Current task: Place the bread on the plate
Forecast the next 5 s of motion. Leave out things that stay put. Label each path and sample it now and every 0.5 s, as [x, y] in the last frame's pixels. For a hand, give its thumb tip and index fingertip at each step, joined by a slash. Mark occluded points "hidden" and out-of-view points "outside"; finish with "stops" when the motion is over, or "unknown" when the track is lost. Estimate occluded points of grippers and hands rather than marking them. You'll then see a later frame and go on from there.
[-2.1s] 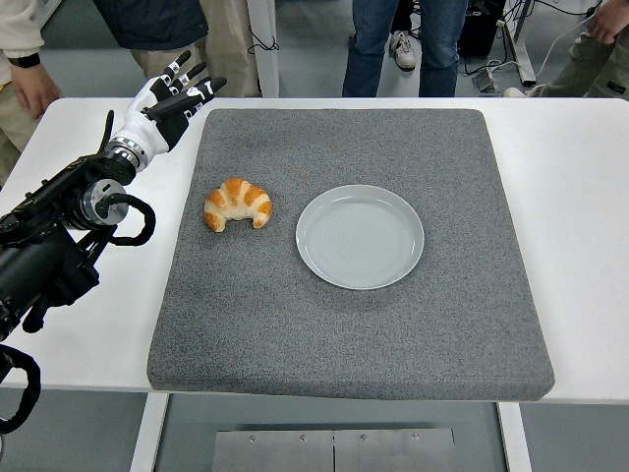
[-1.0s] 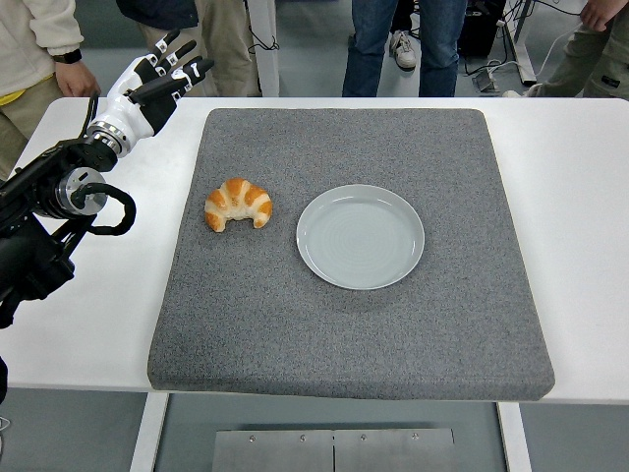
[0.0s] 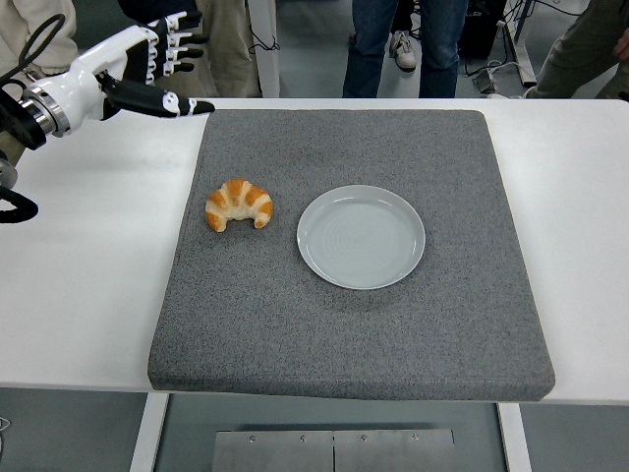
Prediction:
croissant: [238, 203] [238, 203] [238, 203] [238, 203] [238, 203] [238, 203] [238, 202] [238, 201] [238, 202] [238, 201] [217, 144]
five-fingered robot hand: [213, 107]/[200, 16] [198, 157]/[210, 58] [207, 211]/[238, 123] [221, 229]/[257, 148] [235, 232]/[267, 153] [241, 230]/[269, 152] [235, 222]/[260, 145] [239, 223]/[263, 146] [243, 225]/[266, 164] [243, 221]/[263, 189] [226, 164]/[245, 133]

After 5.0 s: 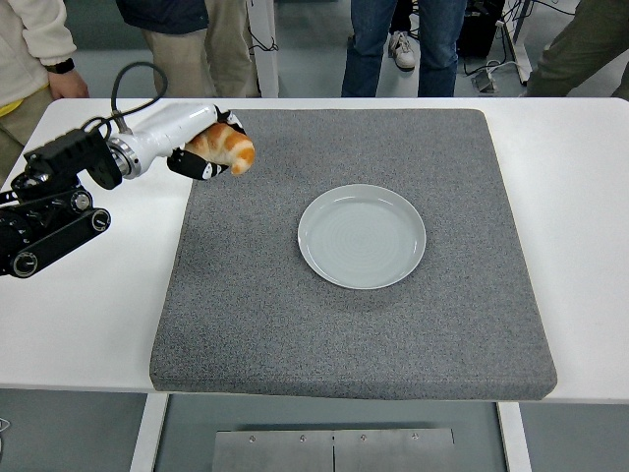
croissant: [218, 147] [197, 78] [201, 29] [271, 23] [342, 59] [410, 102] [412, 156] [394, 204] [383, 220] [374, 233] [375, 234]
five-fingered robot hand: [227, 167]/[246, 136] [210, 101]/[230, 66] [214, 55]/[237, 16] [283, 49]/[311, 10] [349, 85]/[385, 47] [411, 125]/[453, 89] [411, 174]/[449, 146] [394, 220]/[429, 195] [383, 235]/[413, 212] [374, 247]/[403, 224] [375, 248]/[405, 224]

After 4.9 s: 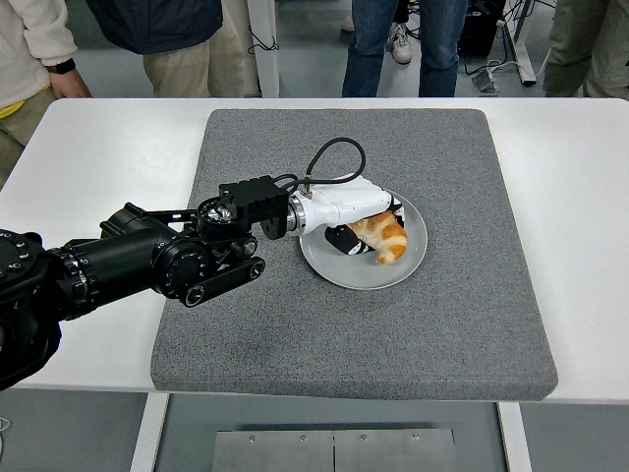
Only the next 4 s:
five-fingered robot hand: [374, 249]/[403, 225] [378, 246]/[414, 218] [363, 240]/[422, 180] [358, 207]/[417, 128] [339, 115]/[357, 6] [307, 36]/[280, 0] [270, 17]/[227, 0] [237, 28]/[194, 0] [231, 51]/[187, 18]

